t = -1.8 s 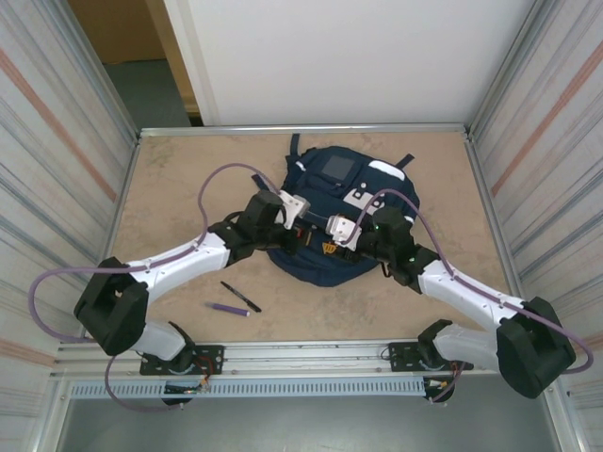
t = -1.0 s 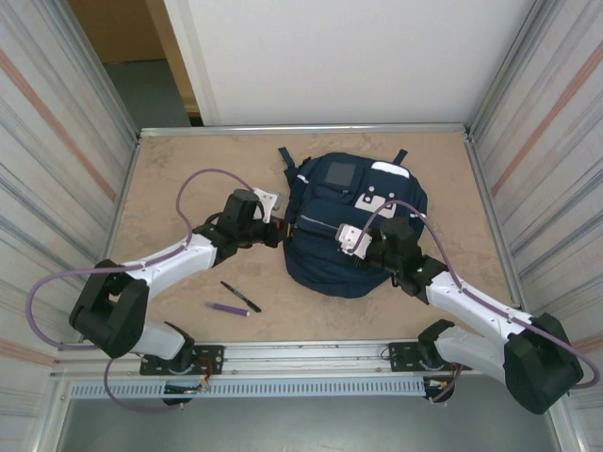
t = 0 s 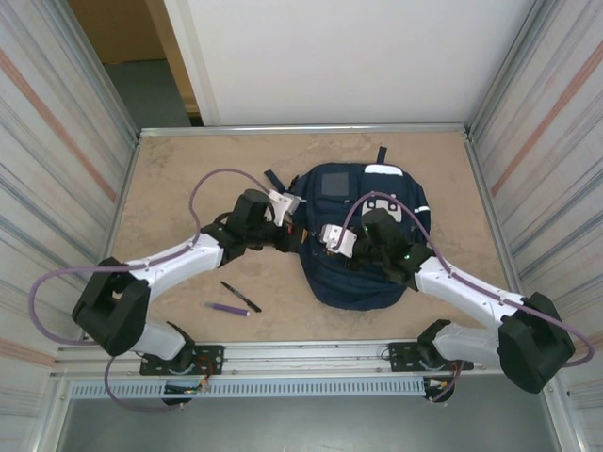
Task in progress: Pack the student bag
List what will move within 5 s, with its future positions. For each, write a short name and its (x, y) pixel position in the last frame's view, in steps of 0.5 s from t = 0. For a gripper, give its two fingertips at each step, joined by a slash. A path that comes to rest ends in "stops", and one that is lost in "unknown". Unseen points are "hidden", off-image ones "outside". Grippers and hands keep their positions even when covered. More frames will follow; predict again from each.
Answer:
black pen: (241, 297) (241, 297) (241, 297) (241, 297) (241, 297) (242, 296) (255, 279) (265, 264) (272, 251) (314, 234) (365, 217)
purple marker: (227, 309) (227, 309) (227, 309) (227, 309) (227, 309) (227, 309) (216, 316) (211, 320) stops
left gripper: (307, 232)/(302, 245) (293, 209)/(291, 219) (287, 212)/(285, 224) (263, 221)/(262, 234) (238, 273)/(222, 283) (238, 283)/(223, 292) (251, 269)/(242, 275) (262, 255)/(255, 261) (271, 243)/(263, 252) (291, 241)/(280, 254) (315, 243)/(300, 258)
right gripper: (323, 246)/(327, 253) (323, 256)/(328, 264) (331, 256)/(337, 265) (338, 252)/(339, 267) (350, 208)/(330, 253) (345, 207)/(332, 231) (316, 230)/(310, 249) (294, 244)/(292, 261) (279, 251)/(280, 263) (313, 240)/(314, 251) (360, 225)/(359, 236)

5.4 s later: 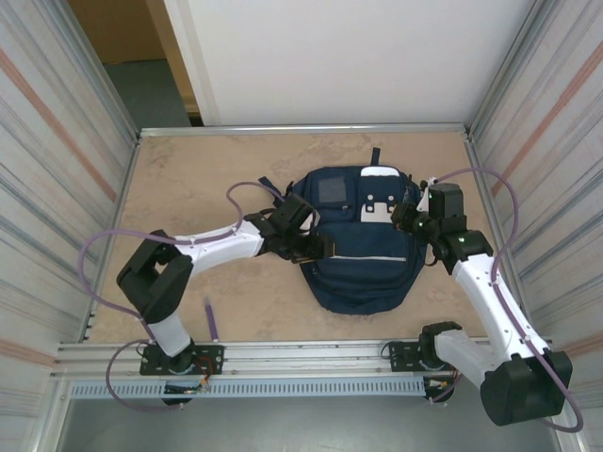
navy blue backpack: (360, 236) (366, 236) (366, 234) (355, 221) (344, 215) (333, 209) (328, 205) (328, 206) (325, 206) stops
black pen: (406, 202) (407, 209) (403, 221) (380, 218) (358, 226) (336, 234) (318, 239) (312, 241) hidden hidden hidden
left gripper: (334, 244)/(316, 261) (340, 250)/(329, 262) (337, 245)/(329, 255) (319, 228)/(314, 235) (310, 226)/(304, 233) (300, 224)/(294, 232) (296, 223)/(290, 231) (298, 222)/(292, 229) (296, 218)/(290, 226) (293, 215)/(288, 222) (283, 225)/(276, 233)
right gripper: (397, 213)/(396, 223) (397, 220)/(397, 231) (393, 229)/(393, 240) (374, 233)/(375, 243) (357, 238)/(356, 247) (340, 243)/(337, 252) (327, 247)/(322, 256) (321, 246)/(318, 255) (317, 237)/(316, 245) (313, 228)/(315, 236) (310, 223)/(311, 232)

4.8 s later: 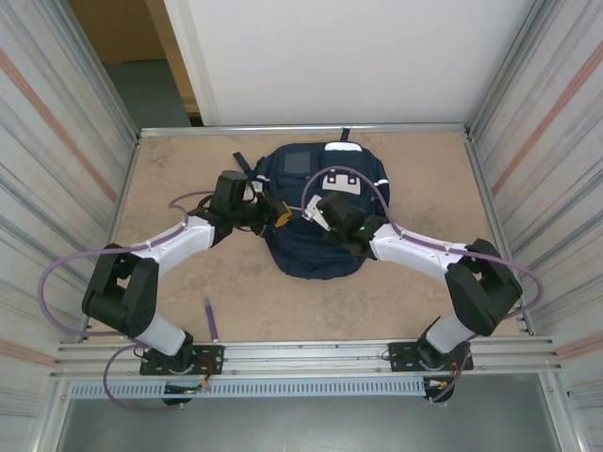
purple marker: (211, 320) (211, 320) (211, 320) (212, 320) (214, 319) (218, 312) (236, 279) (256, 245) (269, 235) (305, 212) (333, 197)
left gripper: (291, 213)/(286, 220) (267, 246)/(256, 255) (242, 281)/(224, 292) (222, 309)/(199, 322) (223, 312)/(205, 324) (224, 310)/(213, 318) (242, 280)/(234, 286) (262, 246)/(257, 254) (271, 240)/(263, 254) (280, 236)/(268, 253) (287, 231)/(273, 247)
right gripper: (310, 222)/(314, 230) (309, 224)/(307, 236) (307, 227)/(299, 242) (307, 228)/(294, 247) (310, 226)/(297, 243) (313, 222)/(302, 239) (300, 228)/(293, 246) (271, 243)/(269, 258) (274, 239)/(274, 251) (311, 223)/(310, 233) (338, 212)/(337, 223)

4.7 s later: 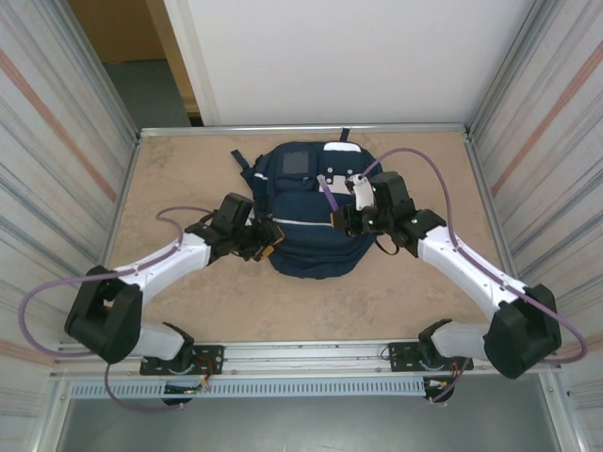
navy blue backpack: (318, 208) (318, 208) (318, 208) (318, 207) (312, 209) (302, 205) (296, 202) stops
purple marker: (330, 198) (336, 196) (338, 196) (325, 202) (315, 233) (324, 233) hidden hidden hidden hidden hidden
left gripper: (284, 235)/(270, 252) (290, 226)/(276, 242) (290, 222)/(275, 238) (285, 218)/(277, 227) (277, 214)/(272, 223) (274, 209)/(268, 219) (271, 210)/(265, 219) (268, 210)/(263, 221) (269, 211)/(263, 222) (269, 214)/(263, 225) (261, 209)/(253, 222)
right gripper: (334, 212)/(334, 222) (341, 213)/(340, 224) (342, 213)/(341, 225) (335, 217)/(331, 227) (329, 239)/(325, 248) (325, 237)/(323, 245) (301, 234)/(303, 241) (283, 230)/(287, 238) (280, 231)/(285, 238) (308, 223)/(311, 233) (335, 212)/(332, 223)

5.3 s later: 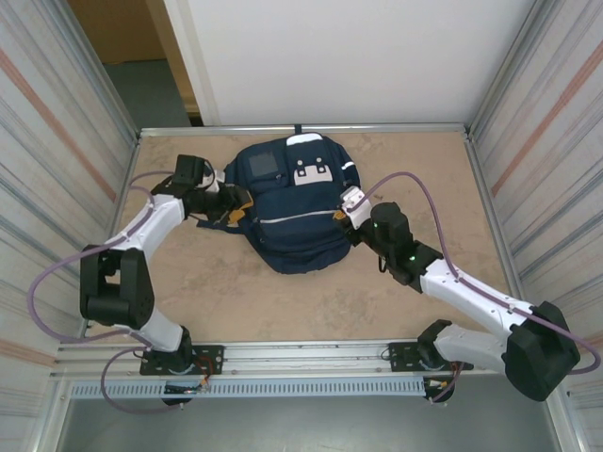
navy blue backpack: (294, 201) (295, 201) (298, 205) (293, 214) (291, 216) (287, 218) (271, 219) (262, 220) (264, 221) stops
left gripper: (253, 202)/(242, 217) (267, 198)/(256, 211) (270, 213)/(263, 224) (276, 230)/(269, 241) (282, 235)/(275, 247) (280, 234)/(273, 248) (274, 239)/(266, 256) (271, 242)/(261, 261) (272, 242)/(263, 261) (273, 241)/(265, 261) (274, 238)/(267, 254)
right gripper: (340, 206)/(334, 218) (342, 209)/(328, 221) (343, 211)/(336, 222) (341, 194)/(337, 206) (328, 190)/(325, 203) (321, 210)/(318, 224) (321, 201)/(318, 213) (313, 215)/(310, 227) (291, 246)/(288, 260) (274, 248)/(271, 262) (285, 246)/(283, 260)

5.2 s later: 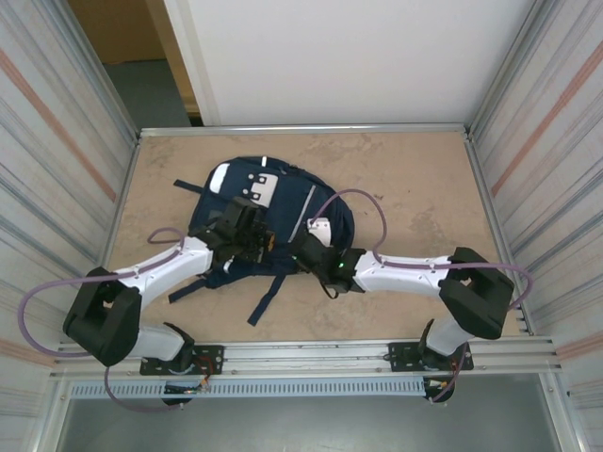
navy blue backpack: (267, 218) (284, 208) (293, 203) (289, 207) (287, 209) (291, 207) (298, 203) (297, 202) stops
left gripper: (274, 236)/(269, 250) (265, 212)/(257, 227) (255, 210)/(245, 225) (251, 226)/(240, 241) (253, 230)/(244, 242) (251, 215)/(242, 227) (244, 188)/(235, 201) (249, 200)/(241, 212) (257, 221)/(250, 231) (261, 225)/(254, 234) (263, 224)/(255, 234)
right gripper: (293, 247)/(292, 261) (285, 243)/(285, 258) (273, 242)/(275, 256) (262, 245)/(265, 259) (261, 246)/(264, 260) (269, 245)/(271, 260) (279, 245)/(281, 259) (275, 246)/(278, 260) (267, 247)/(271, 262) (284, 240)/(288, 254) (298, 234)/(301, 248)

